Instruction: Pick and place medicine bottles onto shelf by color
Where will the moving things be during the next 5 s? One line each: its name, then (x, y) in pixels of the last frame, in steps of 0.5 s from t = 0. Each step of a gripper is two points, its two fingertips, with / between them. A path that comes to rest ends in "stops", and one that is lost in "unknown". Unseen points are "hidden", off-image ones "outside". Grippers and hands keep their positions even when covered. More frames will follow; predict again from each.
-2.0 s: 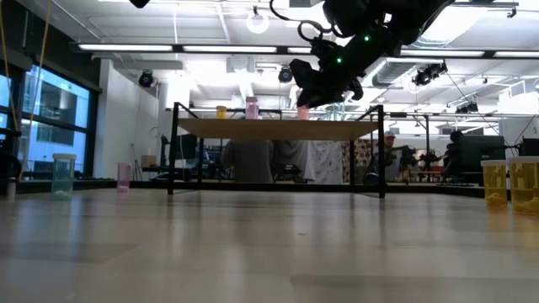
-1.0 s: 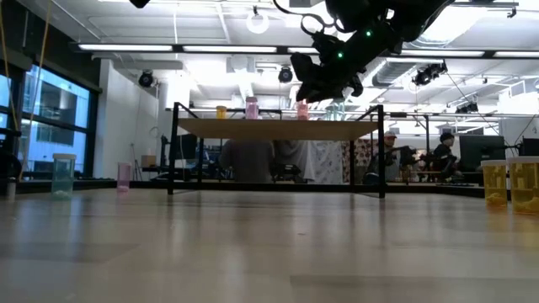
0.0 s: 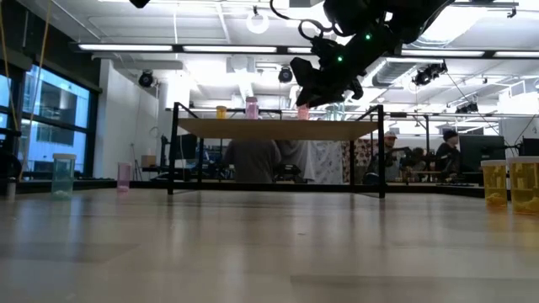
robot's left gripper: outside outside outside outside outside outside outside (158, 4)/outside (144, 58)/(135, 52) (130, 69)/(126, 65) (116, 81)/(114, 78)
robot's right gripper: (298, 104)/(307, 106) (297, 104)/(306, 106) (297, 104)/(306, 106) (297, 103)/(307, 105) (296, 97)/(306, 99) (296, 88)/(307, 90) (297, 62)/(307, 66) (309, 35)/(318, 41) (315, 39)/(322, 44) (318, 28)/(325, 35) (324, 22)/(331, 30)

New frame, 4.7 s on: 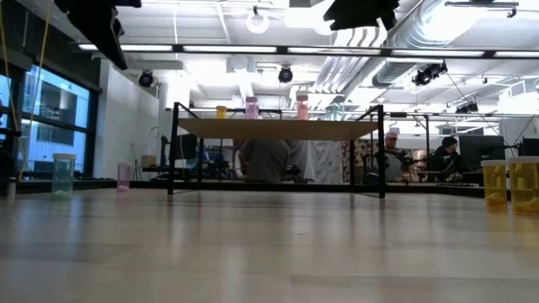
robot's left gripper: (124, 69)/(120, 65) (116, 86)/(116, 84) (105, 85)/(104, 76) (99, 98)/(95, 89) (118, 77)/(110, 62) (130, 57)/(121, 39) (148, 36)/(139, 14) (153, 28)/(144, 6) stops
robot's right gripper: (323, 21)/(329, 29) (325, 23)/(331, 30) (325, 24)/(331, 31) (340, 45)/(345, 56) (394, 70)/(400, 82) (441, 69)/(447, 79) (478, 50)/(482, 63) (524, 73)/(528, 81) outside outside (534, 170)/outside

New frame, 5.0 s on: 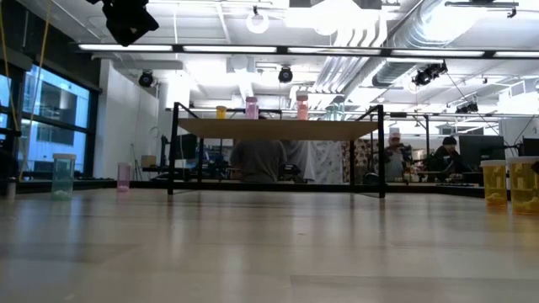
large amber pill bottle: (525, 185) (524, 185) (523, 185) (511, 169) (482, 132) (444, 89) (405, 66) (366, 42) (317, 13) hidden hidden
robot's left gripper: (155, 28)/(145, 6) (155, 28)/(145, 6) (155, 28)/(145, 6) (155, 28)/(145, 6) (159, 43)/(149, 23) (168, 57)/(159, 36) (182, 61)/(183, 51) (185, 50)/(187, 39) (193, 31)/(192, 17) (202, 13)/outside outside
robot's right gripper: (534, 170)/outside (510, 182)/(523, 177) (509, 180)/(515, 178) (499, 170)/(505, 169) (468, 129)/(473, 131) (431, 89)/(436, 92) (388, 58)/(395, 61) (357, 36)/(364, 38) (309, 10)/(315, 13) outside outside

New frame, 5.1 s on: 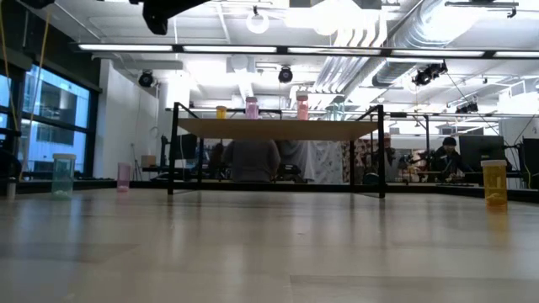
large amber pill bottle: hidden hidden hidden hidden hidden hidden hidden hidden (235, 0) (226, 0) (222, 17)
robot's left gripper: outside outside outside outside outside outside outside outside outside outside (226, 19)/(230, 14)

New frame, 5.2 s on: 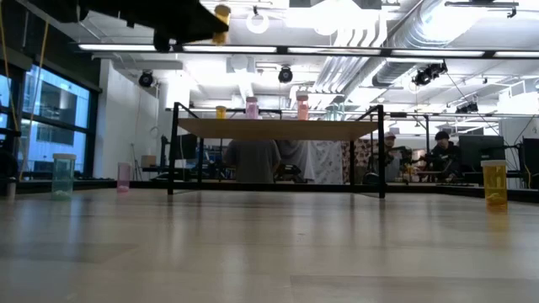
large amber pill bottle: (221, 25) (211, 47) (207, 64) (209, 79) (214, 90) (216, 93) (209, 93) (204, 96) (204, 100) stops
robot's left gripper: (223, 33)/(227, 29) (213, 55)/(218, 51) (205, 70)/(209, 68) (209, 83)/(214, 81) (216, 96)/(222, 94) (216, 98)/(221, 96) (209, 94)/(215, 93) (204, 99)/(211, 98) (204, 103)/(211, 102) stops

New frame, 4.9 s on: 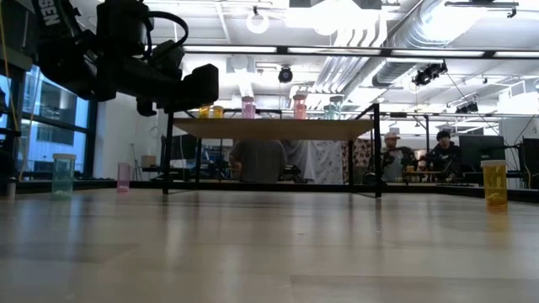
robot's left gripper: (203, 104)/(212, 102) (202, 102)/(211, 101) (203, 101)/(213, 100) (203, 100)/(213, 99) (203, 93)/(212, 91) (206, 87)/(217, 86) (201, 87)/(216, 85) (201, 79)/(217, 79) (193, 53)/(209, 51) (204, 49)/(213, 52) (204, 83)/(206, 88)

